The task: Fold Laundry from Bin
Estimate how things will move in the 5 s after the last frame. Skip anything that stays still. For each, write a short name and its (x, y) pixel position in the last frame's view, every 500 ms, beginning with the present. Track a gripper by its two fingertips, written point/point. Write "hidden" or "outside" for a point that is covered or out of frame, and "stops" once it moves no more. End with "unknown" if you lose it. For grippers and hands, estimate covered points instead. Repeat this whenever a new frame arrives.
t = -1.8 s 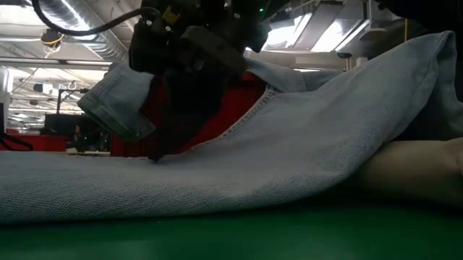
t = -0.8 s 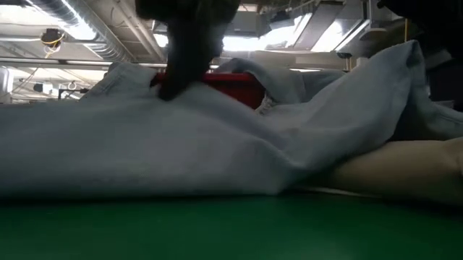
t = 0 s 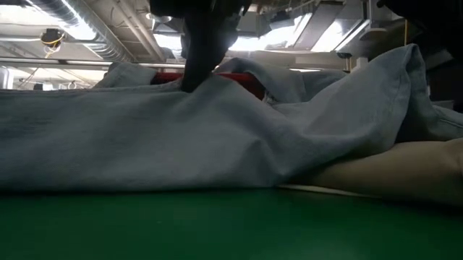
light blue jeans: (253, 124) (253, 123) (246, 112) (239, 101) (242, 112) (250, 125) (254, 128) (257, 130) stops
right gripper: (187, 92)/(192, 90) (192, 93)/(198, 91) (235, 56)/(241, 54) (279, 18)/(284, 17) (226, 74)/(231, 72) (212, 130)/(217, 128) (206, 143)/(212, 142) (204, 134)/(214, 133) (216, 91)/(227, 90) (275, 71)/(290, 70) (334, 50)/(353, 51)

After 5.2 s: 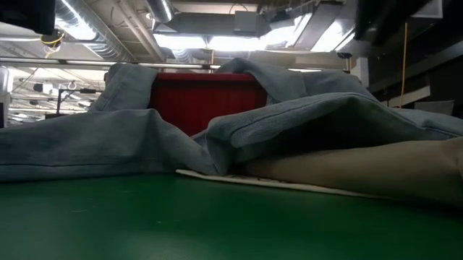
light blue jeans: (257, 131) (257, 131) (259, 135) (261, 138) (262, 139) (262, 139) (265, 142) (266, 149) stops
folded khaki garment: (376, 170) (380, 171) (390, 172) (396, 172) stops
flat white printed cloth: (311, 182) (317, 182) (333, 183) (343, 183) stops
right gripper: (358, 42)/(378, 43) (399, 114)/(417, 115) (443, 153)/(455, 153) (448, 143)/(462, 144) (432, 131)/(451, 133) (406, 123)/(430, 126) (411, 141)/(433, 144) (415, 154)/(434, 156) stops

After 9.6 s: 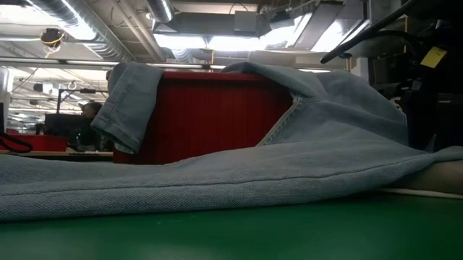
light blue jeans: (266, 152) (266, 152) (266, 152) (250, 143) (223, 129) (217, 121) (220, 116) (221, 112) (226, 113) (241, 121) (250, 128)
right gripper: (417, 154)/(439, 155) (417, 154)/(439, 155) (404, 135)/(429, 138) outside outside outside outside outside outside outside (304, 42)/(311, 39)

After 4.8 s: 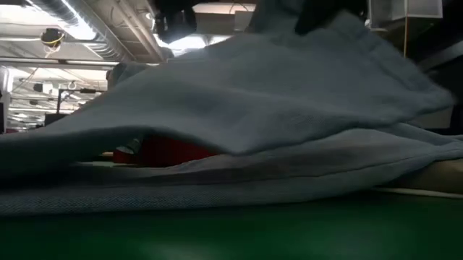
light blue jeans: (250, 126) (251, 131) (252, 136) (253, 139) (253, 139) (253, 140) (250, 143) (245, 146) stops
folded khaki garment: (398, 172) (398, 172) (398, 172) (398, 172) (398, 172) (398, 172) (396, 173) (392, 175) (387, 177) stops
flat white printed cloth: (346, 183) (346, 183) (346, 183) (346, 183) (346, 183) (346, 183) (340, 184) (331, 185) (318, 187) stops
right gripper: (299, 34)/(306, 31) (311, 54)/(318, 52) (324, 74)/(330, 72) (331, 87)/(337, 84) (329, 87)/(336, 84) (327, 87)/(334, 84) (337, 90)/(348, 81) (350, 93)/(366, 79) (374, 93)/(396, 83) (417, 90)/(441, 87) (430, 85)/(453, 83)

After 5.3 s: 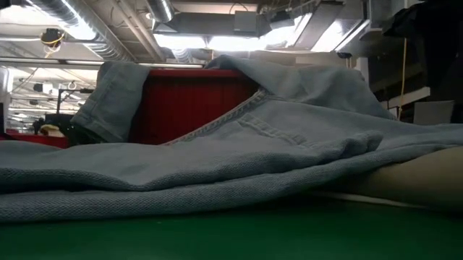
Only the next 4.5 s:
light blue jeans: (242, 147) (242, 147) (242, 147) (242, 147) (242, 147) (242, 148) (237, 144) (242, 131) (267, 116) (292, 116)
right gripper: (428, 85)/(452, 83) (426, 85)/(450, 83) (424, 85)/(449, 83) (423, 85)/(448, 83) (422, 85)/(446, 83) (420, 83)/(444, 79) (415, 47)/(440, 40) (396, 32)/(421, 23) (396, 32)/(421, 23) outside

